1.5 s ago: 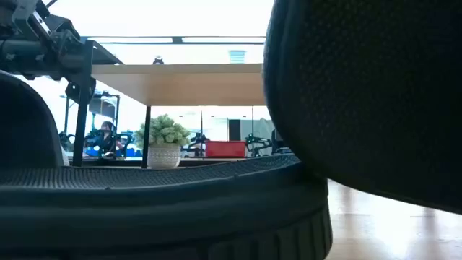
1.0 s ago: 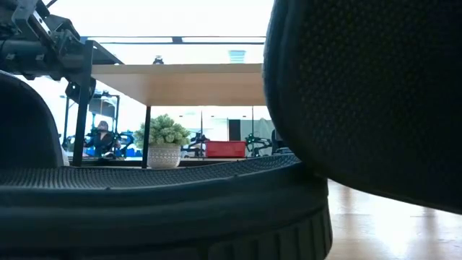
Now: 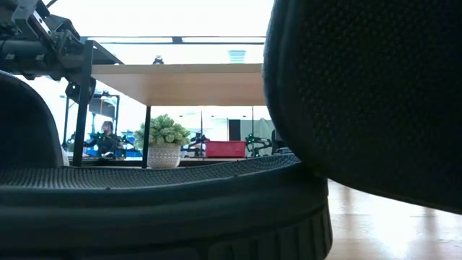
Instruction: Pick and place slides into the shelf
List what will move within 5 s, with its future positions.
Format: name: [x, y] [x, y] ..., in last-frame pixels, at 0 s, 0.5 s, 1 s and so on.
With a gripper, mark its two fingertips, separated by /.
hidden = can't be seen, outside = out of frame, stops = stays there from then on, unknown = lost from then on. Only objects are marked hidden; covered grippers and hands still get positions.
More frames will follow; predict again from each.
robot's right gripper: [370, 3]/[356, 25] outside outside outside/[417, 6] outside outside outside outside outside outside outside

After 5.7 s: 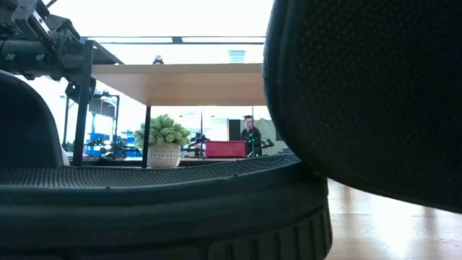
wooden shelf with black frame: [251, 91] [251, 91] [251, 91] [251, 91] [251, 91] [258, 91] stops
robot's right gripper: outside outside outside outside [311, 38]/[311, 38] [316, 53]/[316, 53] [317, 57]/[318, 53] [316, 40]/[318, 34] outside/[381, 9] outside outside

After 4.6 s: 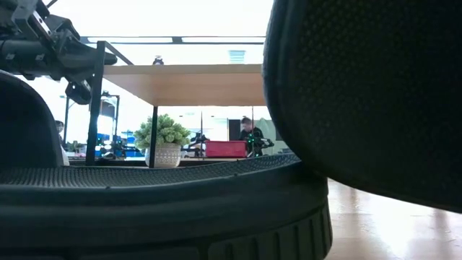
black slide sandal: [137, 195] [137, 195] [137, 195] [127, 203] [114, 209] [94, 207] [91, 202] stops
black slide sandal: [375, 97] [375, 97] [375, 97] [367, 104] [359, 114] [351, 143] [352, 172] stops
robot's right gripper: outside outside outside outside outside [361, 24]/[392, 35] outside outside outside outside outside

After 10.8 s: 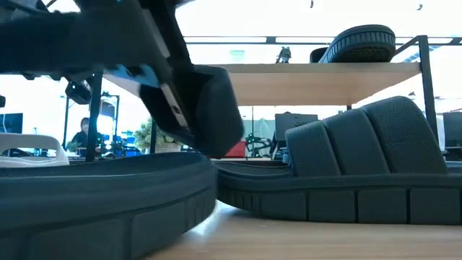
black slide sandal: [95, 204] [86, 203] [82, 203] [81, 202] [66, 205] [64, 156] stops
black slide sandal: [352, 172] [352, 172] [352, 172] [352, 172] [367, 170] [362, 170] stops
robot's right gripper: outside outside outside outside [11, 120]/[46, 141] [36, 41]/[57, 57] outside outside/[37, 33] outside/[54, 62] outside/[69, 89] outside/[40, 58]

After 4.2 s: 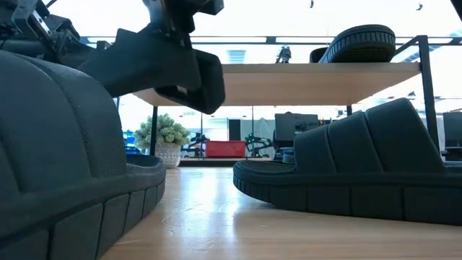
black slide sandal: [64, 156] [64, 156] [69, 158] [74, 120] [79, 55] [103, 5] [218, 1] [225, 9] [219, 28] [217, 50] [216, 58]
robot's right gripper: outside/[56, 67] outside/[67, 87] outside/[28, 44] outside/[13, 38] outside outside outside outside [197, 6]/[198, 9] outside/[200, 15] outside

